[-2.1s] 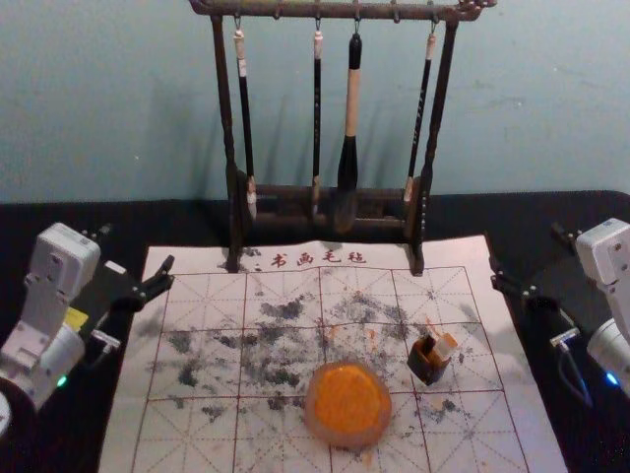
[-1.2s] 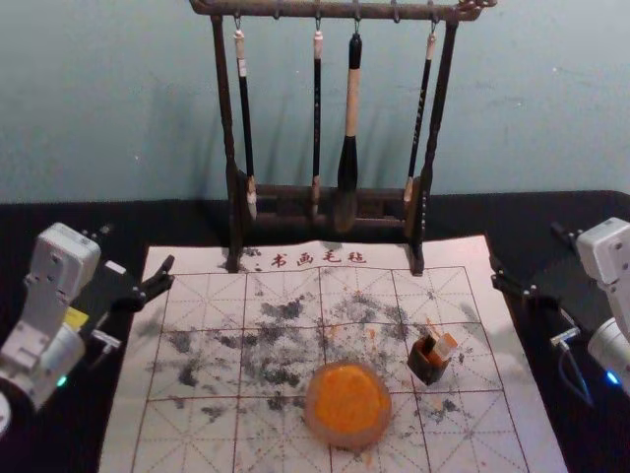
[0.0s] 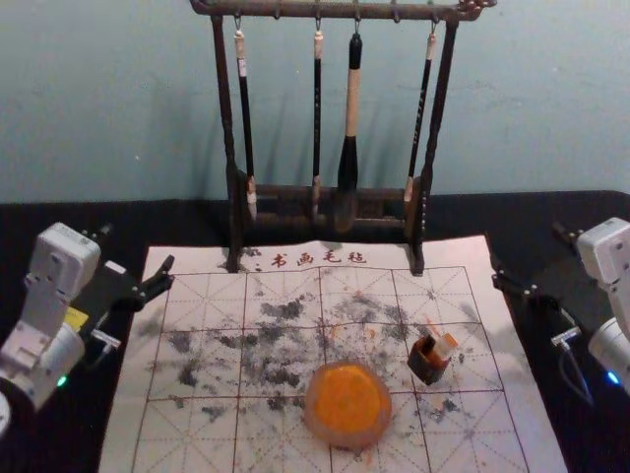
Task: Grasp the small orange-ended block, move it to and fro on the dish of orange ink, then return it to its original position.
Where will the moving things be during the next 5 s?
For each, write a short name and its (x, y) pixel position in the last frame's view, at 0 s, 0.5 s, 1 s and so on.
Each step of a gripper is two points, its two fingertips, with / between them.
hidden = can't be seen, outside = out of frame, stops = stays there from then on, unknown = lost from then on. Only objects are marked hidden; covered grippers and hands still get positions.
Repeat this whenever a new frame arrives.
robot's right gripper: (497, 256)/(554, 225) (486, 261)/(542, 227) (449, 309)/(499, 272) (432, 338)/(477, 303) (424, 350)/(466, 316) (420, 355)/(462, 322) (421, 354)/(461, 322) (429, 347)/(452, 328) (441, 341)/(446, 336) stops

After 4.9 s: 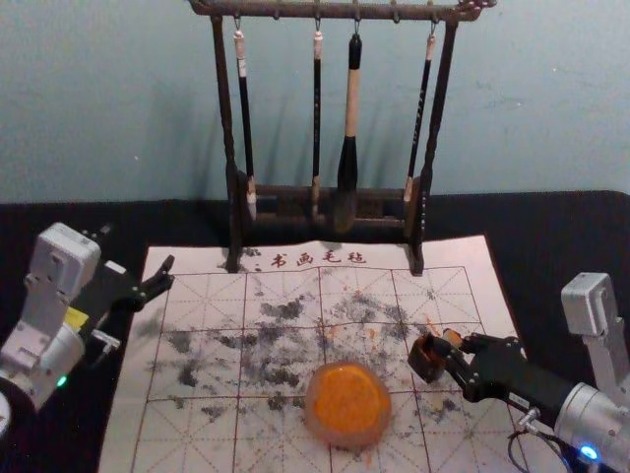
small orange-ended ink block: (439, 351) (442, 334) (429, 309) (396, 338) (373, 375) (357, 389) (354, 384) (350, 379) (349, 379) (354, 389) (357, 397)
robot's right gripper: (440, 339)/(445, 335) (440, 327)/(445, 323) (433, 289)/(438, 284) (392, 326)/(397, 320) (367, 364)/(371, 356) (350, 381)/(353, 373) (339, 383)/(342, 375) (336, 372)/(339, 364) (347, 363)/(350, 356) (355, 375)/(358, 367) (350, 391)/(352, 382)

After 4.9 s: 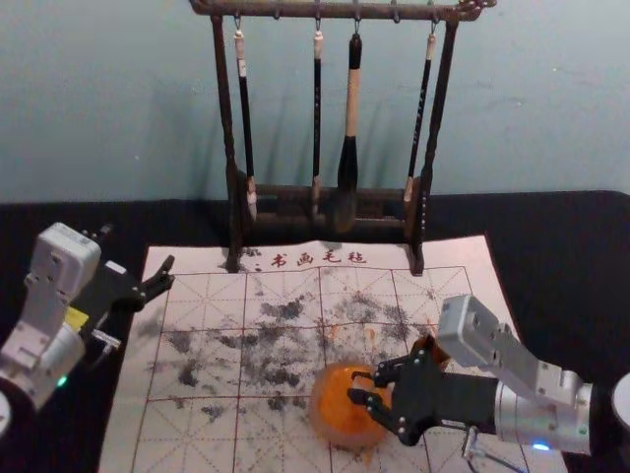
small orange-ended ink block: (358, 396) (351, 400) (356, 384) (364, 381) (367, 398) (358, 401) (354, 387) (365, 382) (366, 383) (354, 394) (354, 392)
robot's right gripper: (352, 387)/(355, 379) (343, 394)/(346, 386) (349, 375)/(351, 367) (358, 368)/(361, 360) (363, 391)/(366, 383) (349, 395)/(351, 387) (345, 374)/(347, 366) (361, 362)/(363, 354) (362, 377)/(364, 369) (344, 393)/(347, 384) (341, 384)/(344, 376)

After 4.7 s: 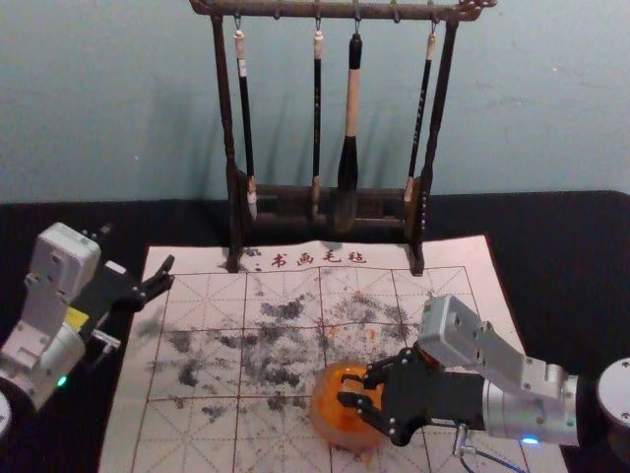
small orange-ended ink block: (349, 398) (357, 389) (364, 379) (383, 360) (405, 338) (441, 326) (442, 331) (435, 336) (431, 345) stops
robot's right gripper: (341, 391)/(343, 383) (343, 378)/(345, 370) (355, 368)/(357, 360) (365, 372)/(367, 364) (396, 330)/(400, 322) (434, 317)/(438, 310) (435, 321)/(439, 315) (428, 326)/(432, 320) (422, 335)/(427, 329) stops

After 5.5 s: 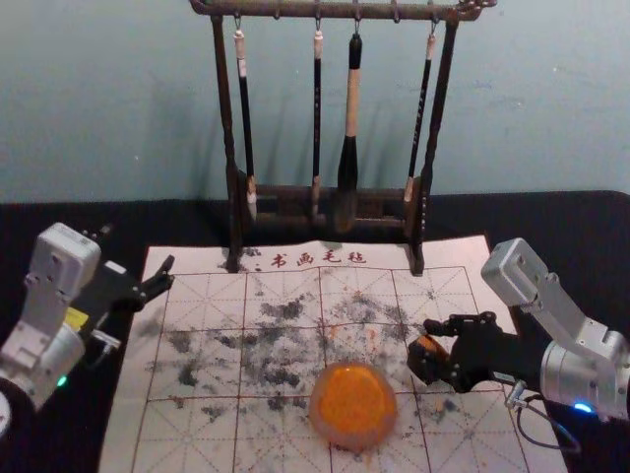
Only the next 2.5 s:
robot's right gripper: (415, 343)/(426, 327) (406, 356)/(432, 315) (403, 357)/(436, 306) (447, 260)/(498, 222) (493, 286)/(550, 255) (500, 292)/(558, 264)

